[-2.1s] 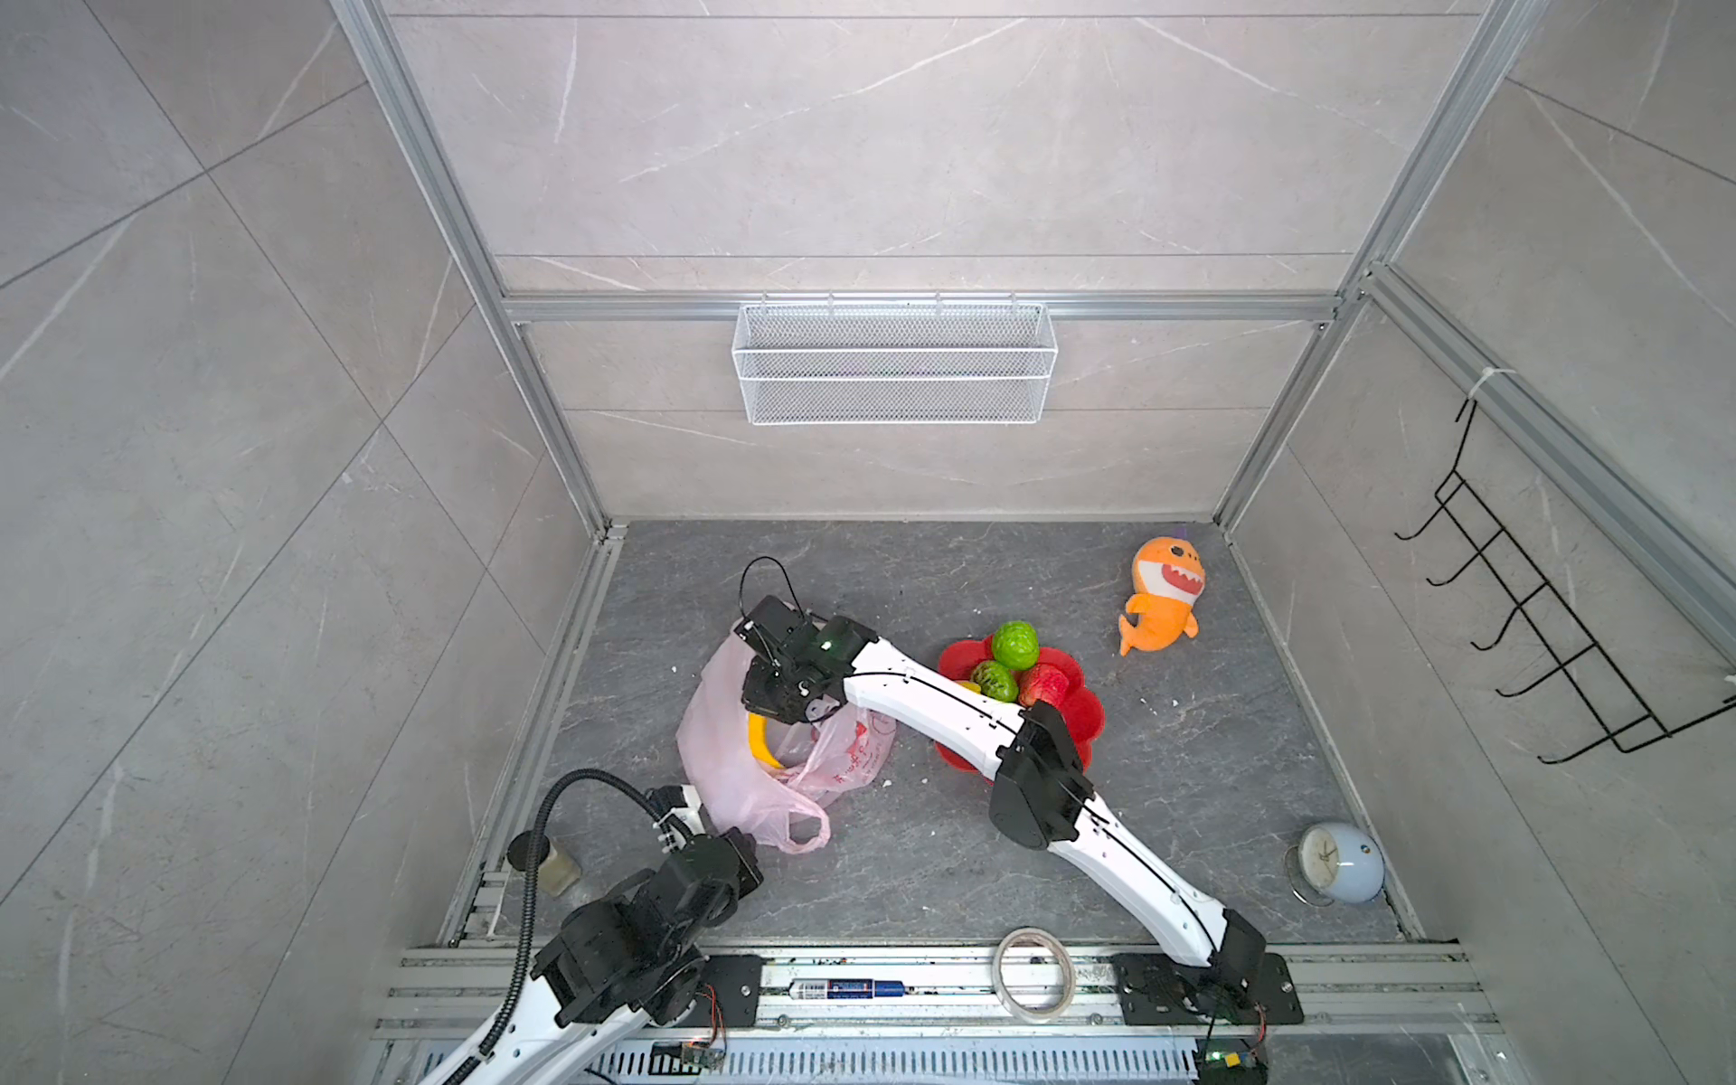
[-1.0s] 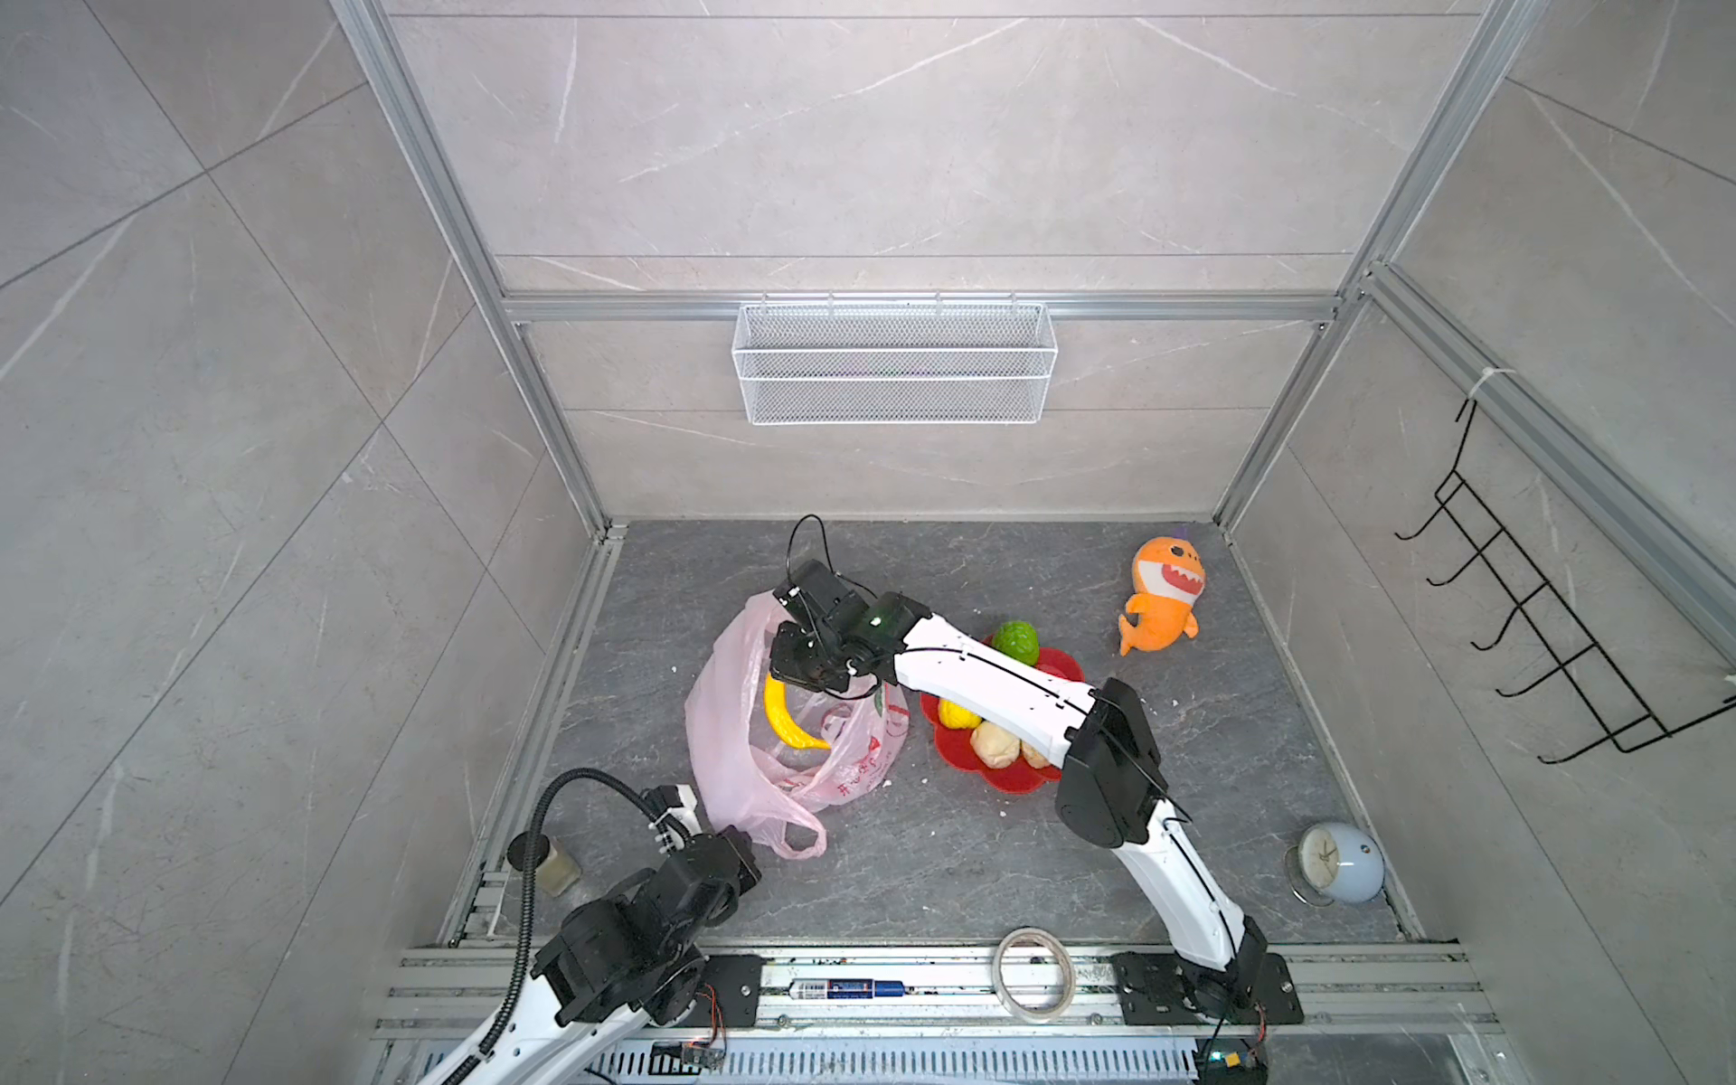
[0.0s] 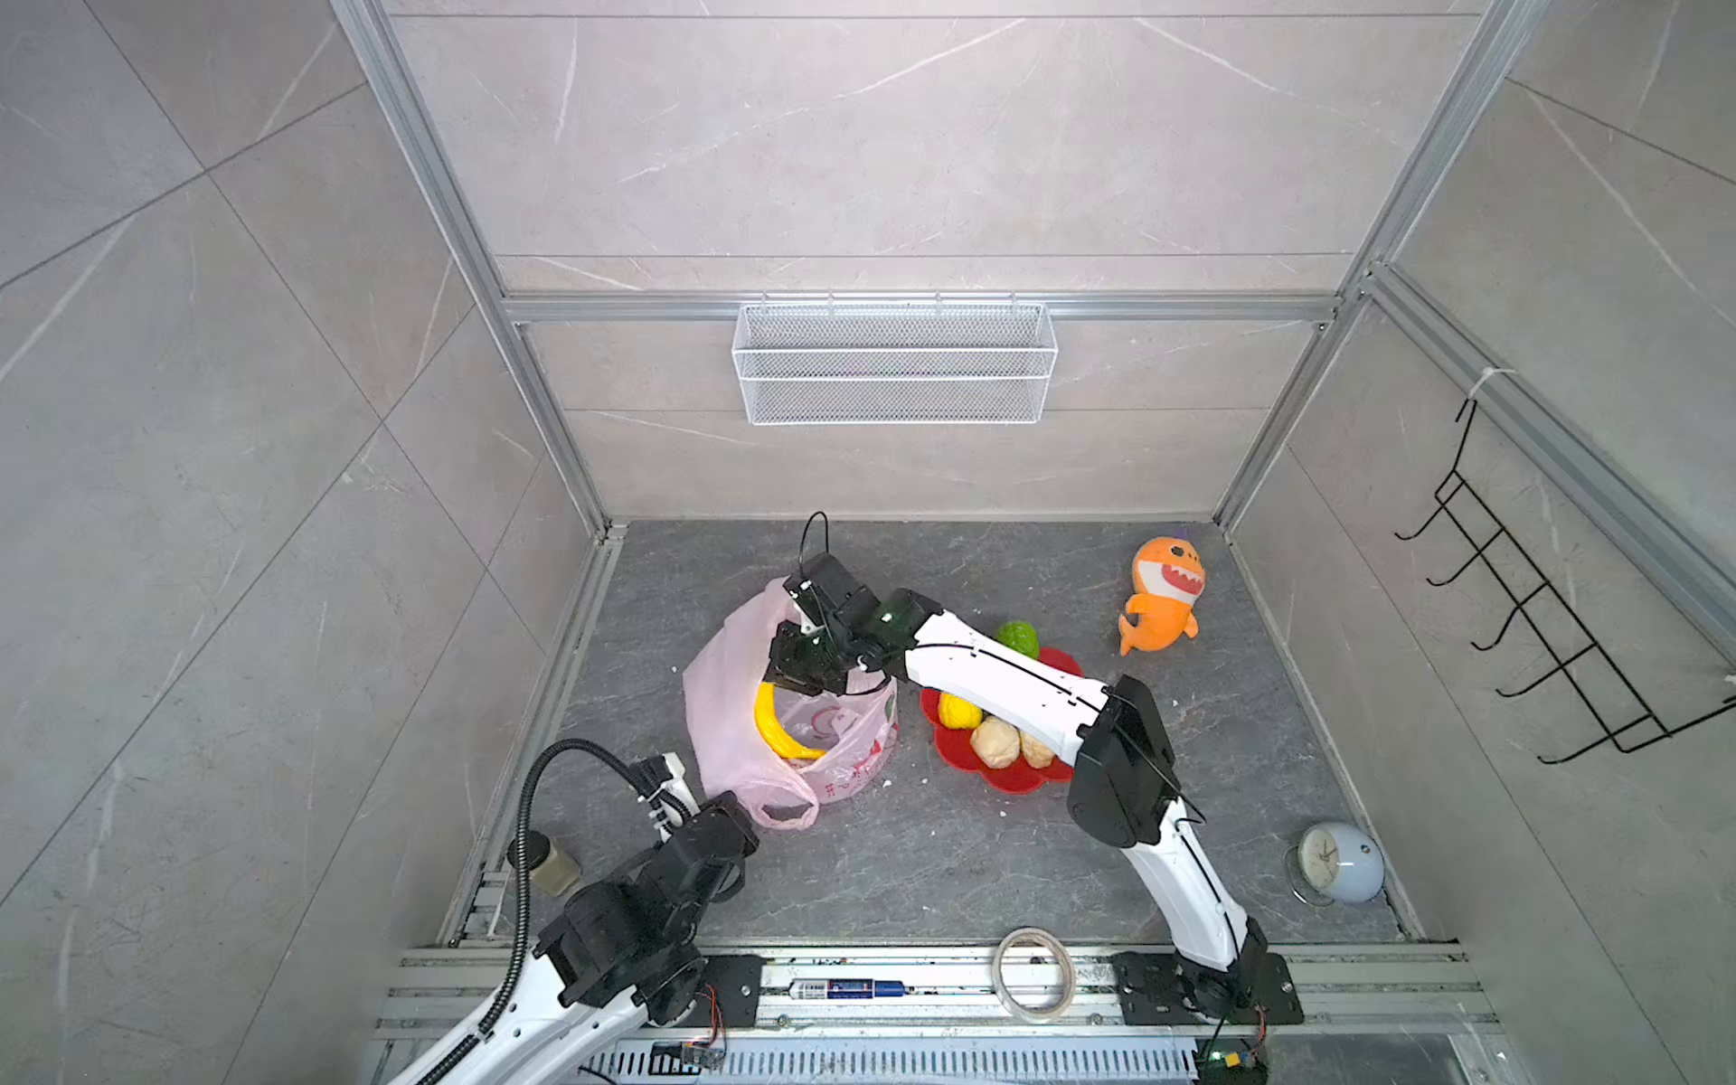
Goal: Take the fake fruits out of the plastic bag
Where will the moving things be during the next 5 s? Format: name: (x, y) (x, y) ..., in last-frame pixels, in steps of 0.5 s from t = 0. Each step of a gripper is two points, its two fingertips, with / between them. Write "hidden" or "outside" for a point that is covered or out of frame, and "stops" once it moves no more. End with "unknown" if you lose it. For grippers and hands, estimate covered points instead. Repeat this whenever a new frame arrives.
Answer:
robot's left gripper: (732, 797)/(733, 797) (717, 781)/(718, 780) (727, 793)/(728, 792) (733, 793)/(733, 792) (732, 793)/(733, 793) (734, 810)/(735, 810) (720, 858)/(721, 858) stops
robot's right gripper: (764, 678)/(773, 681) (769, 678)/(778, 680) (767, 662)/(774, 665) (766, 657)/(772, 659) (766, 649)/(770, 650) (762, 686)/(769, 687) (782, 741)/(791, 741) (743, 720)/(771, 719) (740, 764)/(775, 760) (754, 767)/(772, 764) (726, 714)/(744, 713)

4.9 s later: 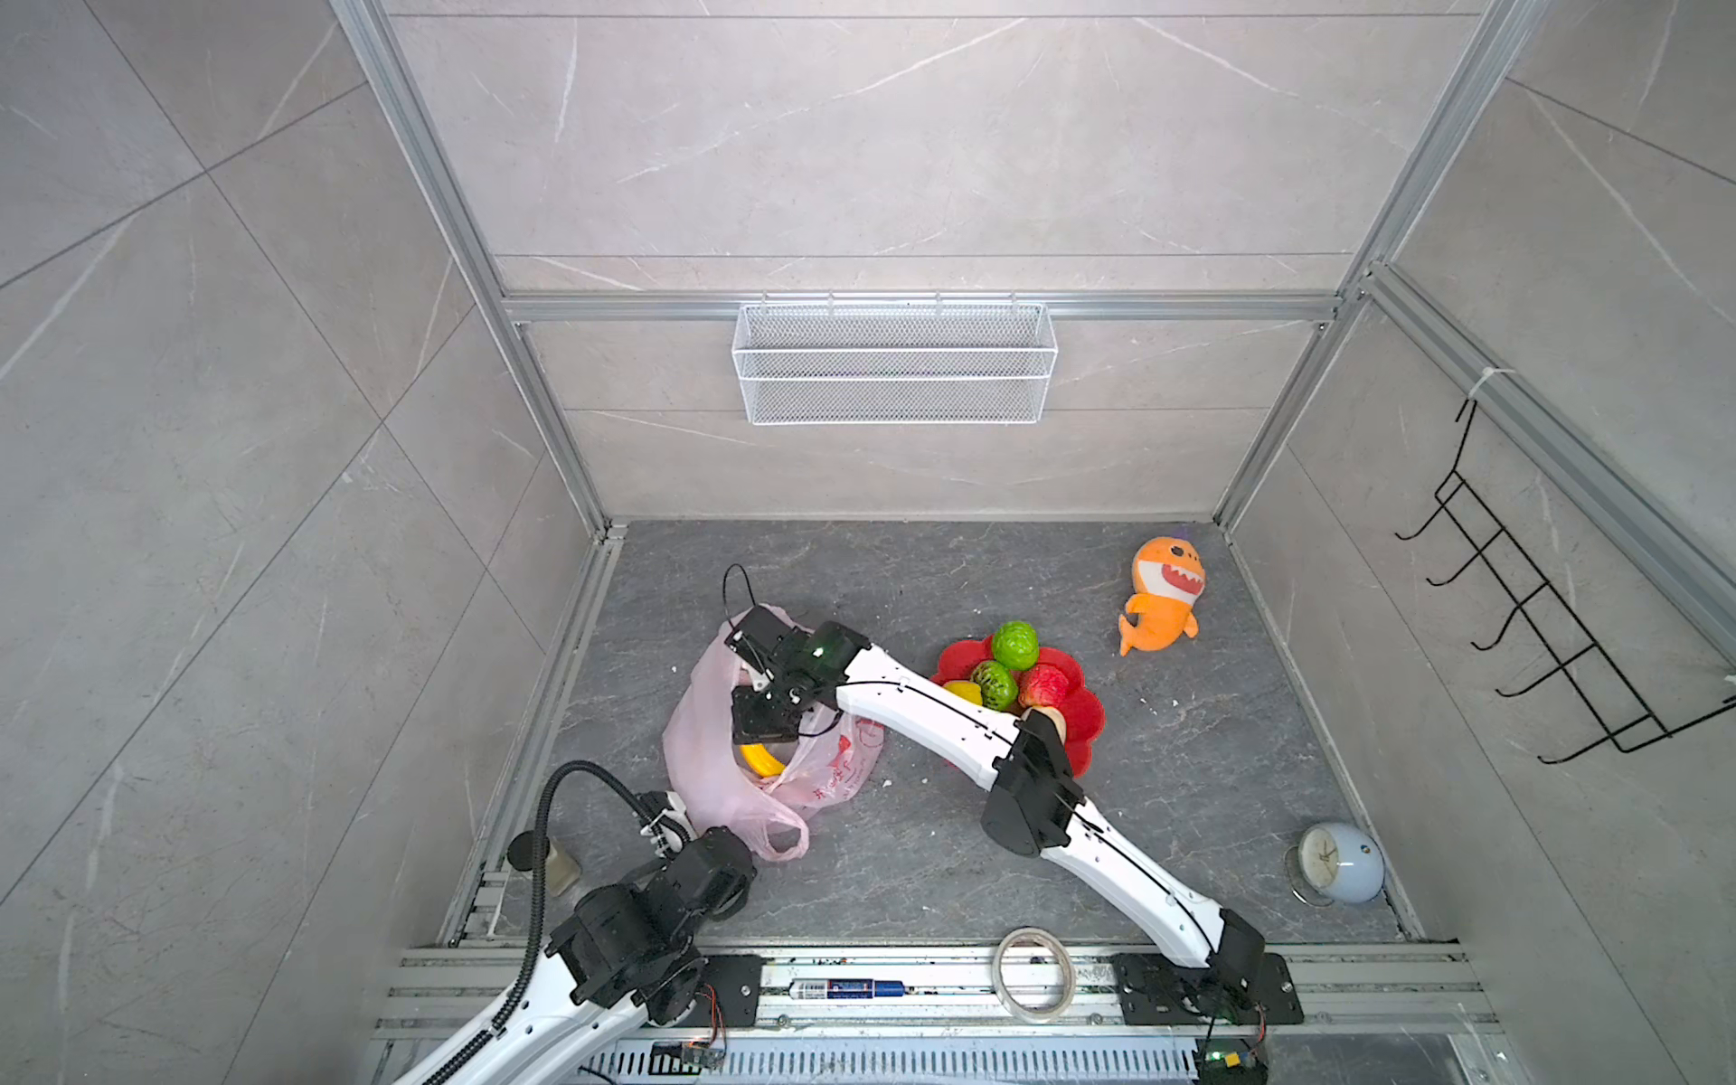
yellow banana: (754, 738) (741, 700) (803, 730) (866, 760) (934, 754) (997, 706) stops
pink plastic bag: (768, 732) (749, 711) (749, 705) (749, 700) (754, 688) (764, 671) (762, 673) (762, 673) (760, 677) (770, 672) (789, 652)
robot's left gripper: (732, 849)/(732, 849) (718, 836)/(718, 835) (689, 805)/(690, 804) (686, 789)/(687, 789) (697, 765)/(698, 764) (714, 750)/(715, 749) (714, 750)/(715, 749) (714, 751)/(715, 750) (710, 755)/(711, 755) (715, 759)/(716, 758) (743, 743)/(743, 743)
robot's right gripper: (738, 739)/(755, 738) (715, 702)/(732, 702) (737, 740)/(755, 740) (809, 777)/(828, 774) (924, 744)/(941, 741) (973, 711)/(989, 707) (981, 716)/(997, 713) (979, 719)/(999, 716) (976, 721)/(1005, 717) (979, 715)/(1016, 709) (1009, 689)/(1053, 685)

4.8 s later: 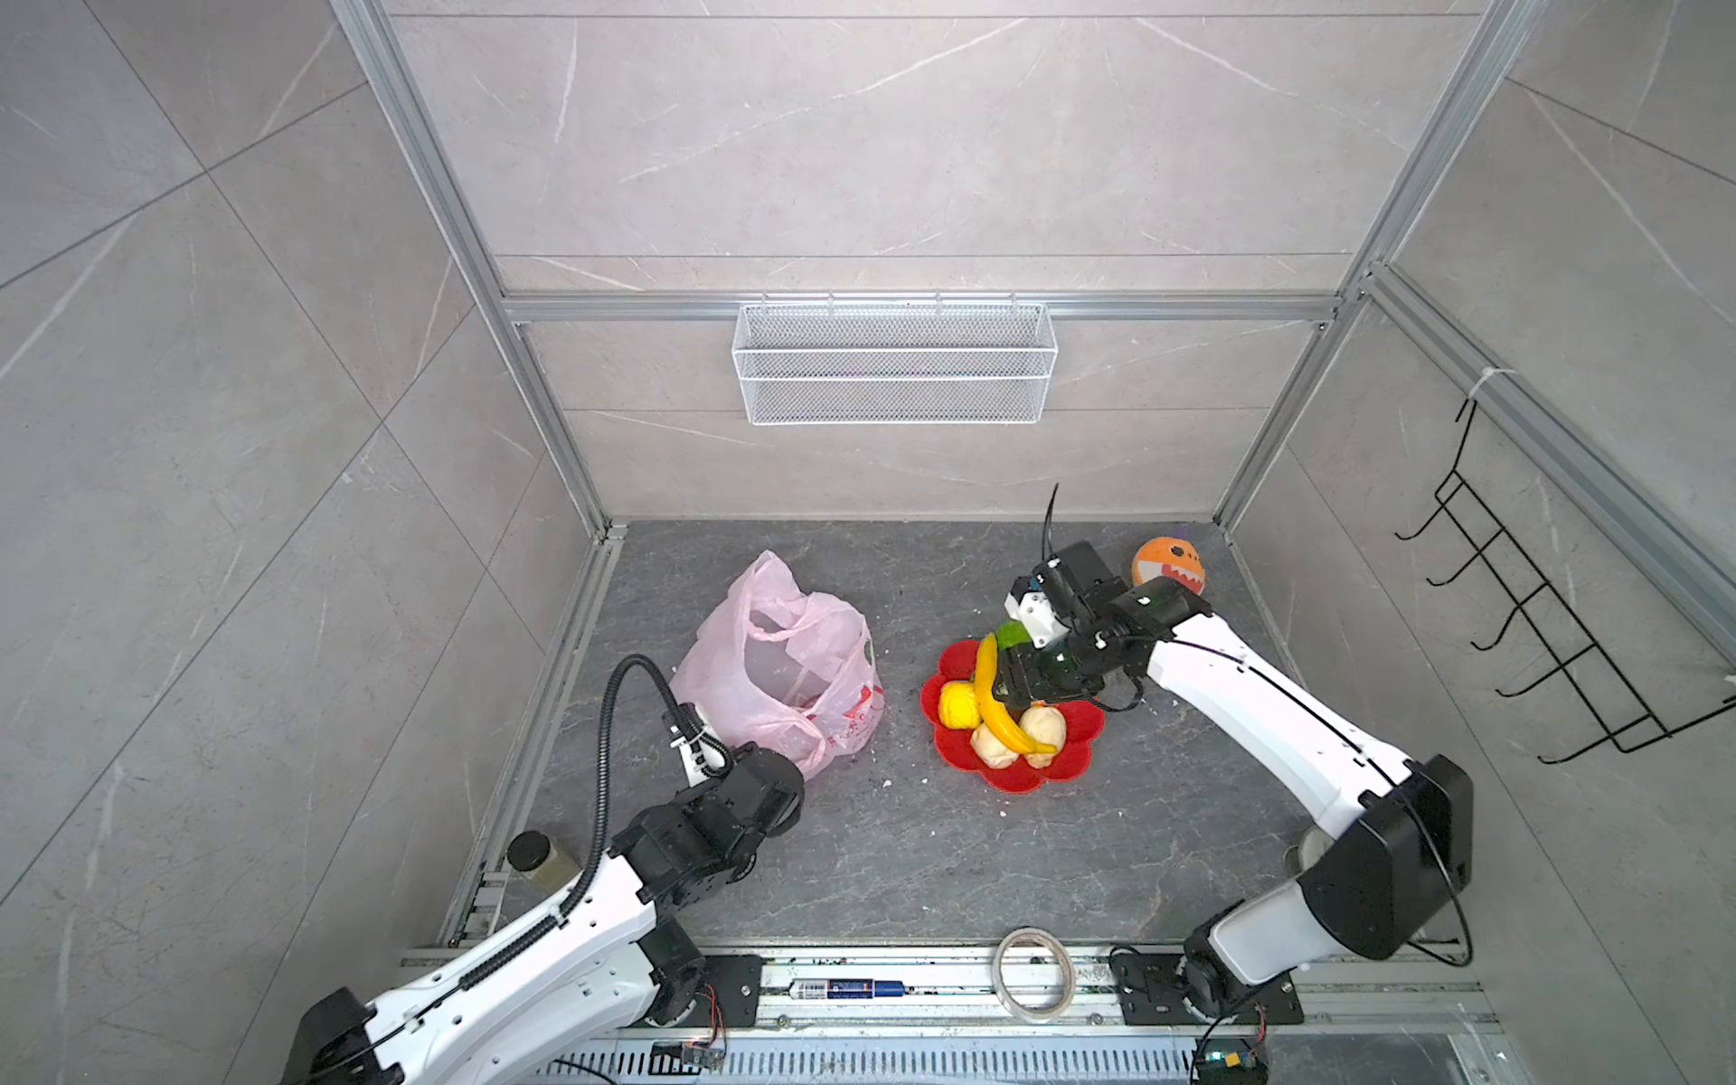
yellow banana: (998, 703) (998, 703) (998, 703) (998, 703) (998, 703) (998, 703) (998, 703) (994, 703) (987, 703) (938, 700) (895, 700)
pink plastic bag: (778, 667) (806, 629) (826, 586) (835, 574) stops
red flower-shaped bowl: (1012, 713) (1012, 713) (1012, 713) (1012, 713) (1012, 713) (1012, 713) (1012, 713) (1008, 713) (1001, 713) (955, 711) (911, 711)
bright green round fruit: (1015, 646) (1015, 646) (1015, 646) (1015, 646) (1015, 646) (1015, 646) (1015, 646) (1015, 646) (1015, 646) (979, 648) (947, 651)
dark green mottled fruit: (995, 684) (995, 684) (995, 684) (995, 684) (995, 684) (995, 684) (995, 684) (993, 684) (990, 684) (949, 684) (911, 684)
yellow lemon: (960, 705) (960, 705) (960, 705) (960, 705) (960, 705) (960, 705) (960, 705) (956, 702) (949, 697) (903, 692) (865, 684)
red apple: hidden (1042, 689) (1042, 689) (1042, 689) (1042, 689) (1042, 689) (1042, 689) (1040, 691) (1036, 694) (995, 700) (955, 703)
beige round fruit: (995, 741) (995, 741) (995, 741) (995, 741) (995, 741) (995, 741) (995, 741) (989, 741) (979, 741) (928, 735) (879, 732)
beige pear: (1042, 735) (1042, 735) (1042, 735) (1042, 735) (1042, 735) (1042, 735) (1042, 735) (1037, 736) (1028, 738) (976, 741) (928, 741)
robot's left gripper: (735, 753)/(735, 752) (759, 705)/(760, 705) (779, 639)/(779, 639) (763, 630)/(798, 614) (723, 650)/(771, 625) (700, 705)/(754, 678) (694, 712)/(748, 684) (689, 714)/(743, 684) (684, 728)/(738, 697) stops
robot's right gripper: (995, 695)/(1036, 690) (1027, 699)/(1074, 697) (1030, 699)/(1078, 704) (1035, 692)/(1087, 698) (1078, 677)/(1129, 692) (1138, 704)/(1160, 716) (1125, 705)/(1141, 715) (1109, 703)/(1125, 712) (1086, 701)/(1102, 710) (1034, 702)/(1050, 708) (995, 716)/(1012, 722)

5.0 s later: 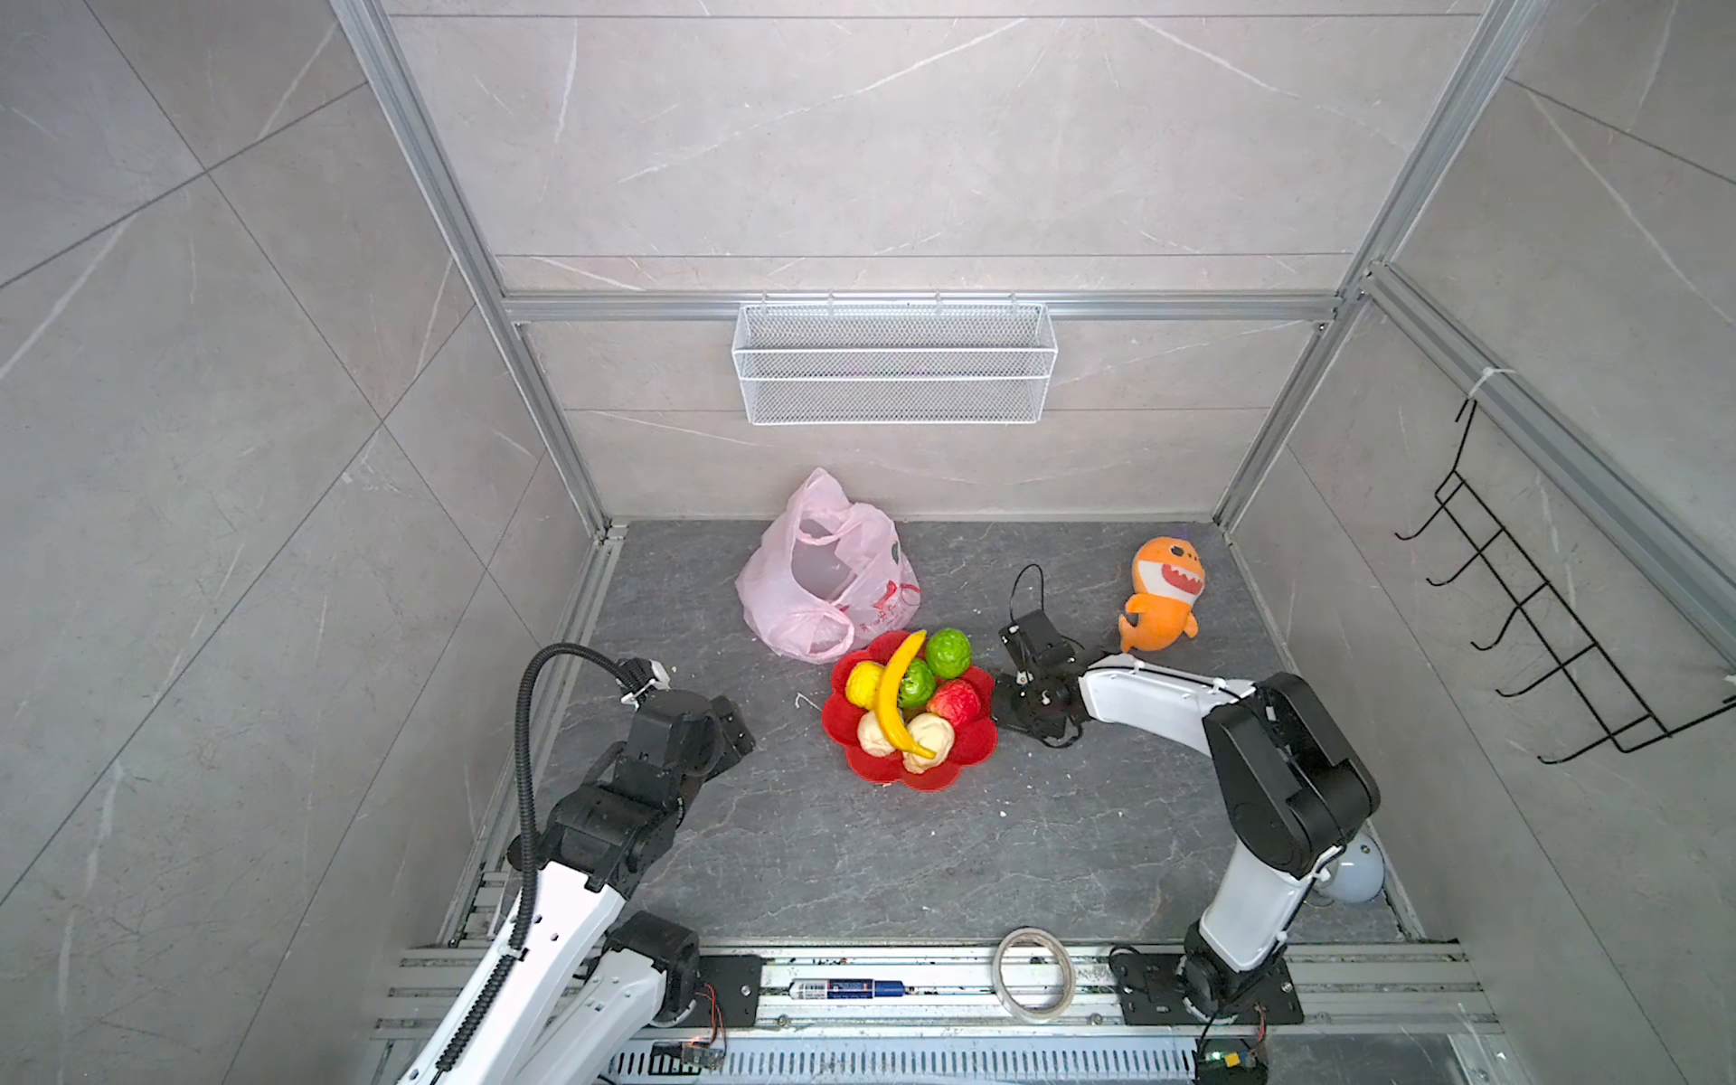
robot's left gripper: (682, 741)/(735, 709) (675, 748)/(738, 711) (651, 699)/(724, 674) (608, 712)/(676, 687) (620, 697)/(687, 677) (629, 690)/(695, 672) (642, 689)/(707, 675) (654, 684)/(718, 675) stops
robot's right gripper: (995, 716)/(1012, 722) (982, 718)/(1001, 722) (1041, 673)/(1106, 687) (1081, 661)/(1152, 665) stops

